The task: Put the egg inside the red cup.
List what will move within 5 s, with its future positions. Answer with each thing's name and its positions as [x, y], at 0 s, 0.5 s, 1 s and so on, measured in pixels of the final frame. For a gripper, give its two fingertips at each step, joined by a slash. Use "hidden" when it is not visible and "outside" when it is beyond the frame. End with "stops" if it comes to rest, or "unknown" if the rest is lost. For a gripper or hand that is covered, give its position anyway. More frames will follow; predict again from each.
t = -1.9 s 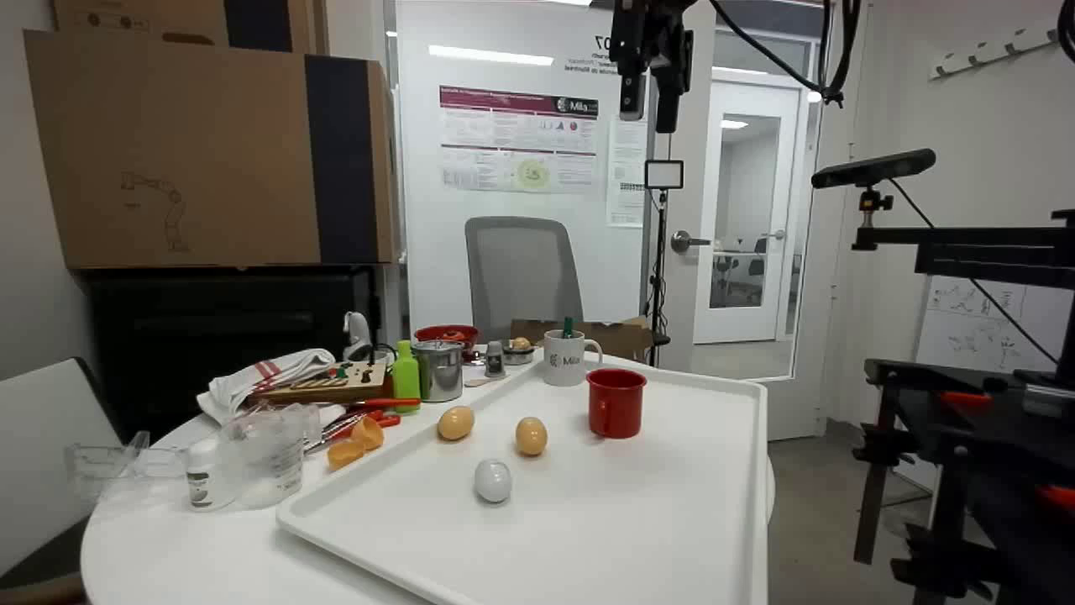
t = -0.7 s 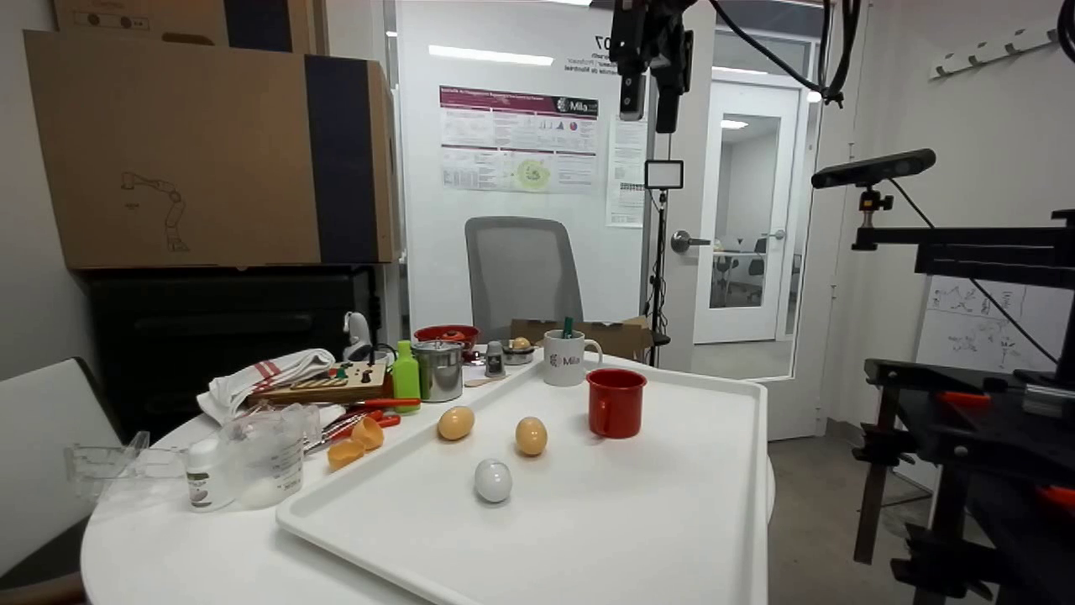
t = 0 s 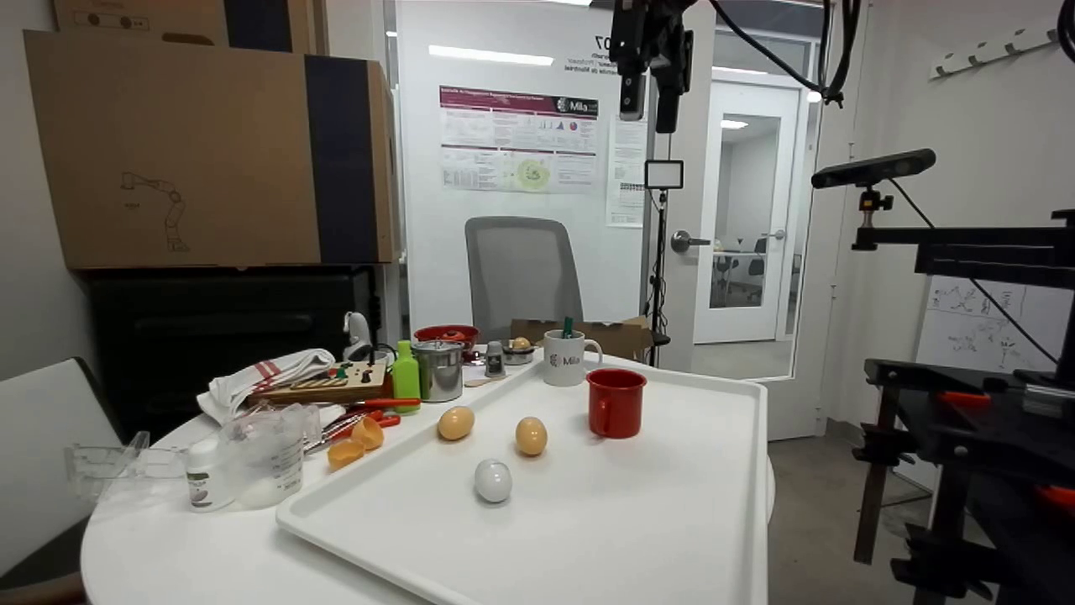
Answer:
gripper: [662, 132]/[630, 121] [662, 132]/[630, 121] [662, 133]/[630, 121] [637, 177]/[602, 173] [578, 224]/[538, 228] [567, 236]/[526, 242] [576, 282]/[534, 293] [558, 347]/[510, 364] [543, 375]/[491, 396] [549, 384]/[497, 406] [536, 428]/[476, 455]

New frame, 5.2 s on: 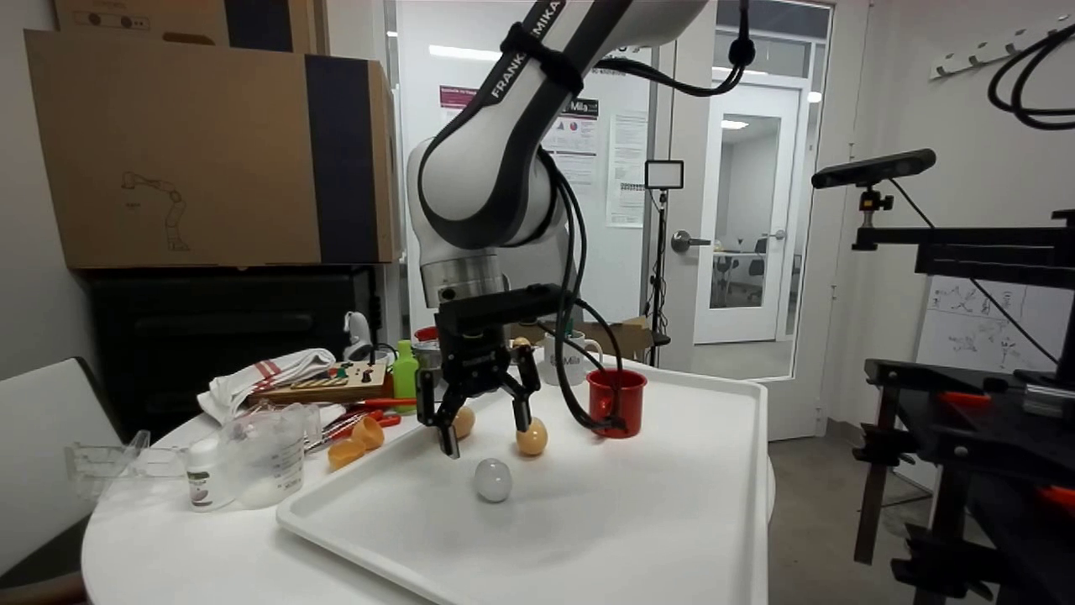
white egg: [492, 481] [492, 481] [492, 481] [484, 481] [490, 445] [504, 392] [546, 367] [593, 350] [619, 339] [624, 338] [619, 355]
gripper: [522, 432]/[458, 458] [521, 446]/[455, 470] [519, 479]/[454, 500] [498, 487]/[464, 497] [493, 476]/[459, 485] [509, 403]/[478, 408] [569, 373]/[541, 376] [610, 358]/[583, 361] [640, 340]/[613, 343] stops

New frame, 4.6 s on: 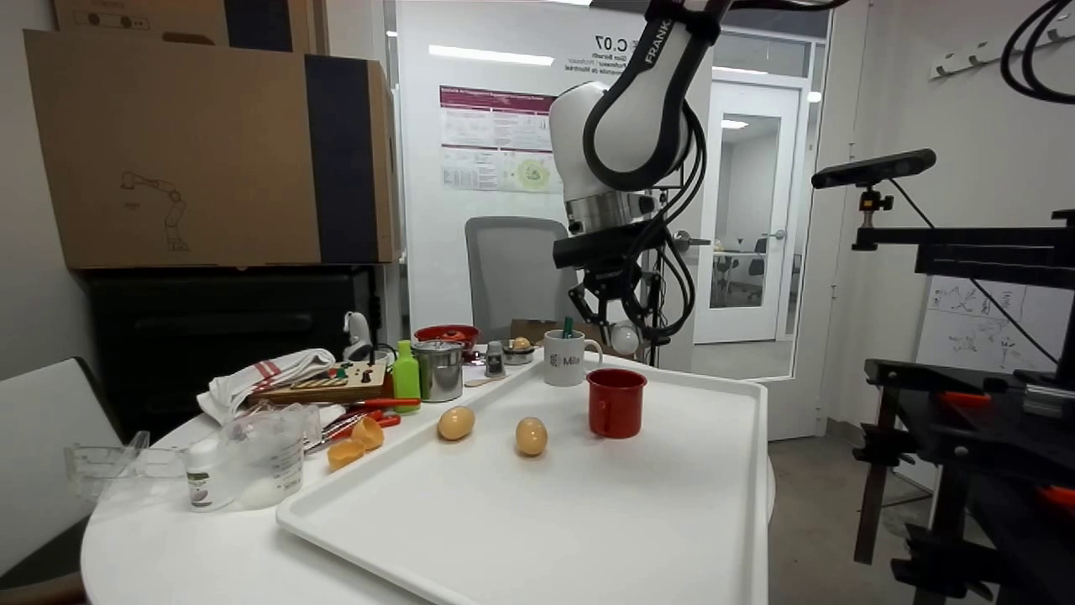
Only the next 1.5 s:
white egg: [625, 338] [618, 359] [611, 380] hidden
gripper: [638, 342]/[612, 346] [638, 346]/[612, 351] [626, 343]/[590, 350] [623, 346]/[568, 360]

